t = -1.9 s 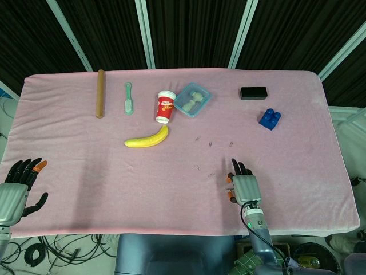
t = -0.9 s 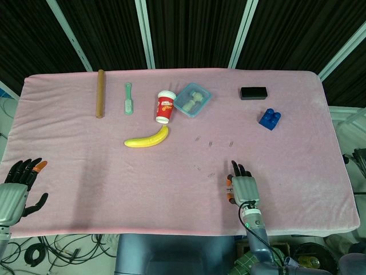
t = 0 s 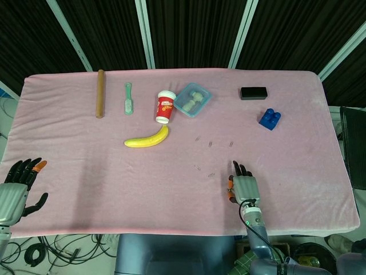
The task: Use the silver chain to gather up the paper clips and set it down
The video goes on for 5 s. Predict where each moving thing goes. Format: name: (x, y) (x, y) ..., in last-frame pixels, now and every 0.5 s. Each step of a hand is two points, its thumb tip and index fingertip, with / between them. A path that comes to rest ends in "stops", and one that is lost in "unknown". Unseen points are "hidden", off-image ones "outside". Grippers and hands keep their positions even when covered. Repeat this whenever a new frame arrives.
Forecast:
silver chain: (236, 190) (236, 190) (236, 190) (236, 190) (235, 186) (236, 176) (224, 161) (216, 159) (213, 168) (210, 170) (210, 166)
right robot hand: (229, 192)/(230, 188) (229, 191)/(230, 188) (228, 191)/(228, 188) (228, 191)/(229, 188) (227, 186)/(228, 182) (230, 174)/(232, 170) (220, 158)/(222, 155) (212, 157)/(215, 153) (210, 164)/(212, 162) (208, 167)/(210, 164) (208, 163)/(210, 160)

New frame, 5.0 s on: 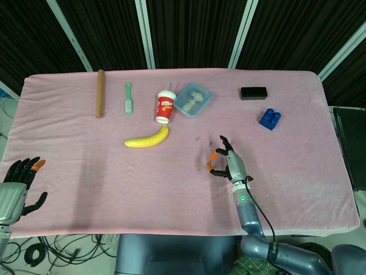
silver chain: (210, 166) (203, 164) (196, 163) (194, 164) (197, 164) (208, 153) (215, 138) (213, 132) (208, 133) (204, 133) (199, 133)
right robot hand: (208, 163)/(210, 160) (199, 161)/(202, 158) (192, 162)/(195, 158) (191, 163)/(193, 160) (194, 162)/(196, 159) (205, 151)/(208, 147) (213, 137)/(215, 133) (211, 131)/(213, 127) (206, 131)/(208, 127) (202, 131)/(204, 128) (197, 132)/(199, 129)

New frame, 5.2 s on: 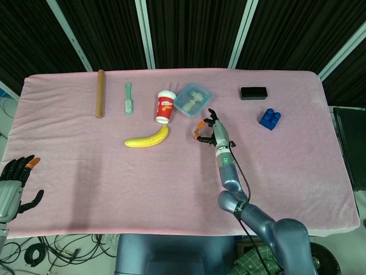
silver chain: (197, 133) (199, 134) (205, 138) (209, 142) (211, 140) (220, 140) (232, 141) (234, 143) (234, 145) (234, 144) (239, 146)
metal paper clip: hidden hidden hidden (208, 144) (210, 142) (219, 141) (231, 142) (232, 145) (232, 146) (232, 145) (239, 146)
metal paper clip: hidden hidden hidden (208, 143) (209, 141) (218, 140) (231, 142) (232, 144) (232, 145) (232, 144) (239, 146)
metal paper clip: (197, 137) (198, 137) (204, 140) (208, 143) (209, 141) (218, 140) (231, 142) (232, 144) (232, 145) (232, 144) (239, 146)
metal paper clip: (210, 144) (210, 144) (210, 144) (210, 143) (210, 141) (218, 140) (231, 142) (232, 144) (232, 145) (232, 144) (239, 146)
metal paper clip: hidden hidden hidden hidden hidden hidden (231, 144) (231, 144) (231, 144) (232, 144) (239, 146)
right robot hand: (195, 132)/(197, 129) (197, 133)/(199, 129) (203, 137)/(206, 133) (208, 142)/(210, 138) (209, 140)/(212, 136) (218, 139)/(220, 136) (231, 141)/(233, 138) (233, 144)/(235, 140) (232, 145)/(234, 142) (232, 144)/(234, 141) (236, 146)/(238, 143)

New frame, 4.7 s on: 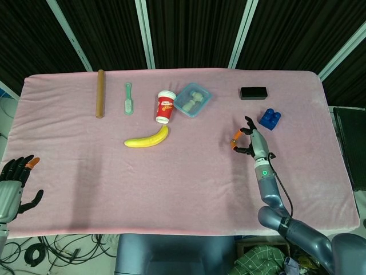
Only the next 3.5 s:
silver chain: (234, 143) (244, 148) (253, 154) (243, 167) (241, 166) stops
metal paper clip: (233, 144) (245, 148) (257, 153) hidden hidden hidden (248, 164) (248, 164)
metal paper clip: (233, 143) (245, 148) (257, 153) hidden hidden hidden (248, 164) (248, 164)
metal paper clip: (233, 143) (245, 148) (257, 153) hidden hidden hidden (248, 163) (248, 163)
metal paper clip: (233, 143) (245, 148) (257, 153) hidden hidden hidden (248, 163) (248, 163)
metal paper clip: (233, 143) (245, 148) (257, 152) hidden hidden hidden (248, 162) (248, 162)
right robot hand: (232, 143)/(234, 139) (240, 149)/(242, 146) (247, 158)/(248, 154) (237, 171)/(237, 168) (235, 171)/(228, 157) (243, 170)/(235, 144) (269, 178)/(270, 144) (287, 192)/(296, 157)

